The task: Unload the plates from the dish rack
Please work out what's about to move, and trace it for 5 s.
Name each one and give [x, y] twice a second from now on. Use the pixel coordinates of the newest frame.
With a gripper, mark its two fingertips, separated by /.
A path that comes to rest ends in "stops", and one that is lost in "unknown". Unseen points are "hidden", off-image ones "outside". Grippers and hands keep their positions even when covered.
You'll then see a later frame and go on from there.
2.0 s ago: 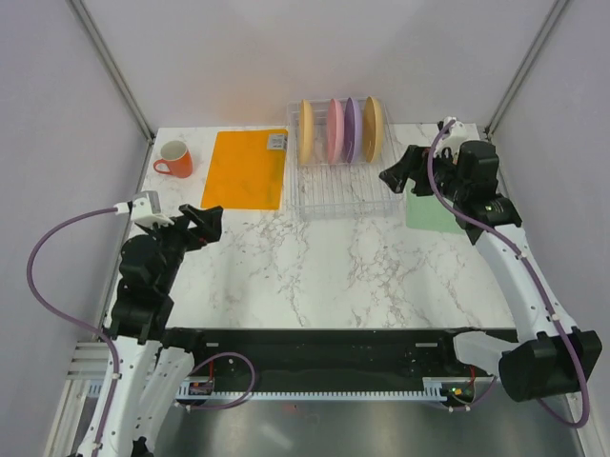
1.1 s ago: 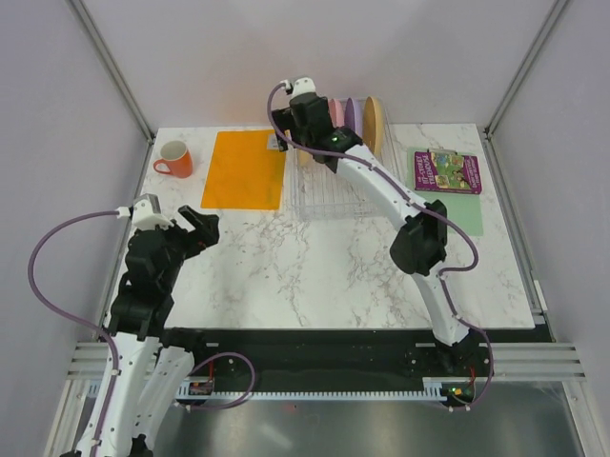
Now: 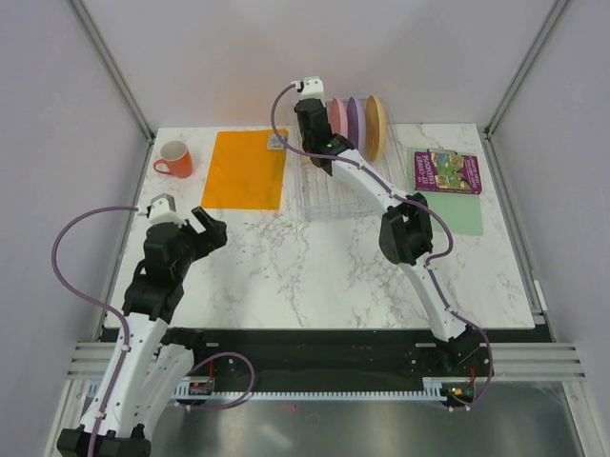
yellow plate: [307, 131] [304, 124] [289, 124] [305, 193] [287, 237] [270, 245] [266, 257] [259, 273] [252, 271] stops
robot's left gripper: [194, 236]/[223, 223] [196, 238]/[224, 225] [206, 237]/[233, 224] [204, 228]/[228, 220] [223, 245]/[242, 235] [246, 240]/[247, 240] [236, 252]/[237, 251] [228, 271]/[230, 270] [215, 277]/[238, 259] [205, 257]/[228, 239] [203, 251]/[227, 234]
robot's right gripper: [312, 118]/[316, 117] [306, 113]/[308, 112] [332, 94]/[332, 94] [343, 169]/[343, 169] [320, 214]/[320, 214] [305, 219]/[305, 219] [330, 202]/[353, 198] [352, 195]/[376, 193] [353, 191]/[379, 188] [342, 133]/[365, 130] [344, 131]/[352, 129]

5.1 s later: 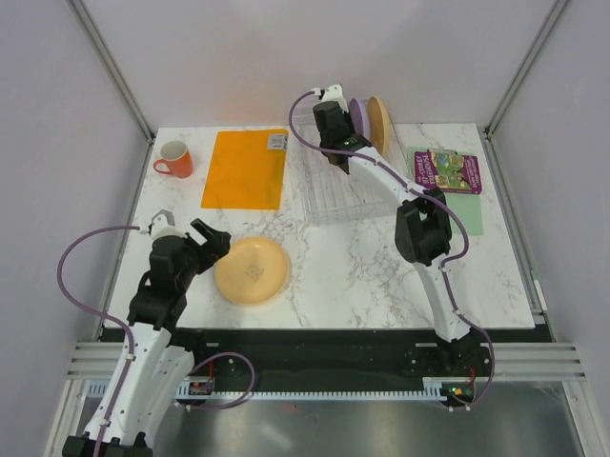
pink plate: [339, 132] [343, 131] [339, 123] [314, 159] [293, 226] [276, 243] [266, 249] [251, 256] [242, 260] [242, 264] [249, 269]
purple plate: [358, 130] [358, 134] [351, 137] hidden [350, 137] [350, 137] [350, 137] [350, 137] [350, 137] [350, 137] [346, 134]
yellow plate: [378, 129] [377, 130] [369, 132] [369, 132] [369, 132] [369, 132] [369, 132] [369, 132] [369, 132] [369, 132] [365, 129]
robot's left gripper: [203, 251]/[227, 234] [203, 252]/[227, 235] [205, 254]/[229, 238] [219, 245]/[241, 233] [233, 244]/[251, 236] [247, 244]/[247, 244] [236, 250]/[236, 250] [221, 264]/[221, 263] [212, 271]/[213, 270] [211, 275]/[214, 272] [202, 284]/[224, 262]
robot's right gripper: [350, 129]/[351, 128] [350, 118]/[350, 118] [352, 118]/[352, 118] [350, 156]/[350, 156] [324, 218]/[324, 218] [307, 232]/[312, 231] [323, 209]/[338, 205] [335, 209]/[351, 204] [321, 214]/[335, 207] [310, 212]/[322, 206] [307, 200]/[307, 200]

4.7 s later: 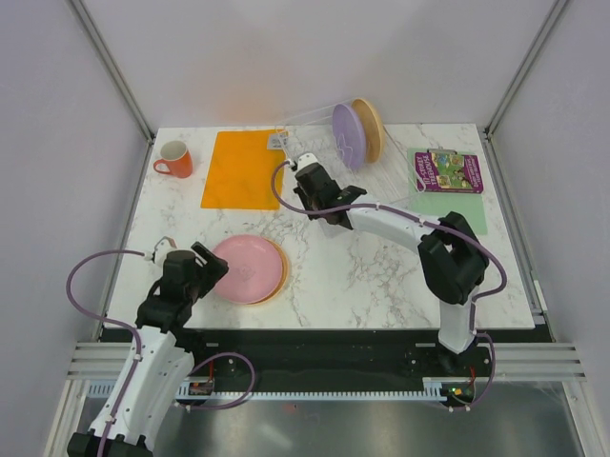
purple plate: [349, 136] [343, 132] [339, 131] [349, 132] [349, 132] [350, 127] [351, 120] [342, 113] [325, 164] [307, 223] [290, 238]
clear wire dish rack: [350, 167] [341, 163] [335, 162] [342, 163] stops
robot's left gripper: [202, 284]/[223, 262] [202, 283]/[224, 261] [204, 282]/[226, 260] [206, 277]/[228, 256] [210, 273]/[232, 253] [211, 267]/[234, 248] [213, 267]/[236, 248] [217, 260]/[239, 243] [228, 249]/[249, 238] [241, 247]/[259, 239] [251, 242]/[262, 238]
robot's right gripper: [313, 206]/[313, 206] [304, 198]/[304, 198] [289, 186]/[300, 183] [320, 138]/[340, 133] [345, 109]/[362, 104] [356, 115]/[360, 114] [358, 104]/[361, 103] [363, 99]/[367, 98] [352, 146]/[356, 145] [328, 210]/[332, 210] [311, 223]/[313, 222]

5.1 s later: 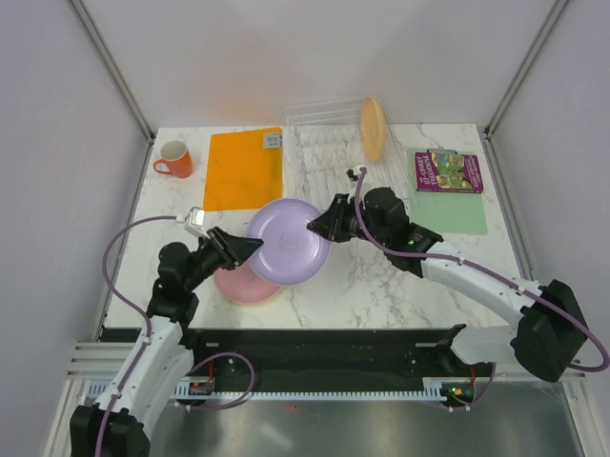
purple plate: [288, 242] [271, 244] [246, 255] [247, 266] stops
yellow plate: [374, 129] [374, 129] [374, 129] [374, 129] [374, 129] hidden [374, 129] hidden [368, 110] [374, 103] [374, 93]
robot's left gripper: [256, 241]/[260, 239] [238, 241]/[238, 241] [216, 262]/[217, 262] [207, 279]/[228, 260] [212, 259]/[233, 242] [239, 202]/[262, 197] [262, 179]/[283, 176] [267, 179]/[288, 177] [270, 188]/[291, 186] [261, 187]/[283, 186] [262, 180]/[284, 179]
robot's right gripper: [309, 226]/[312, 225] [332, 190]/[358, 187] [368, 181]/[397, 180] [370, 187]/[398, 186] [379, 167]/[408, 166] [364, 117]/[389, 116] [371, 116]/[392, 115] [389, 116]/[389, 116] [374, 107]/[374, 107] [386, 100]/[386, 100] [411, 83]/[411, 83]

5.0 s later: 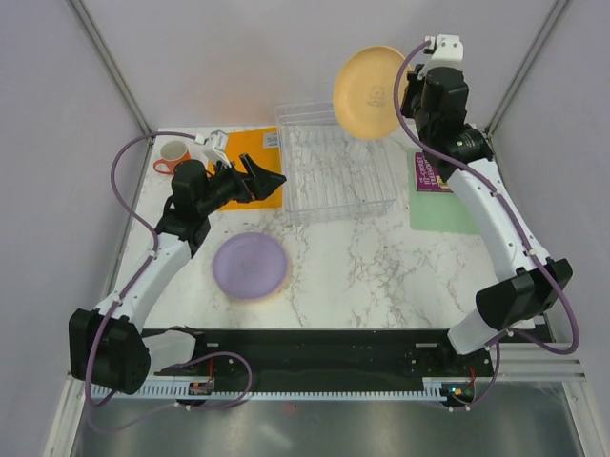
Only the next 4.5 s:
yellow plate: [374, 92] [333, 172] [315, 186] [283, 210] [260, 254] [252, 261] stops
robot's left gripper: [264, 178]/[284, 177] [278, 167]/[295, 166] [293, 180]/[302, 179] [258, 205]/[261, 205] [236, 257]/[239, 255] [226, 264]/[229, 261] [215, 275]/[235, 253] [214, 272]/[237, 251] [205, 245]/[230, 226] [213, 214]/[245, 211]
robot's right gripper: [409, 89]/[409, 89] [363, 171]/[363, 171] [347, 178]/[347, 178] [359, 179]/[375, 180] [367, 200]/[384, 201] [367, 207]/[383, 208] [366, 212]/[383, 213] [366, 214]/[383, 215] [364, 215]/[391, 215] [397, 217]/[431, 219]

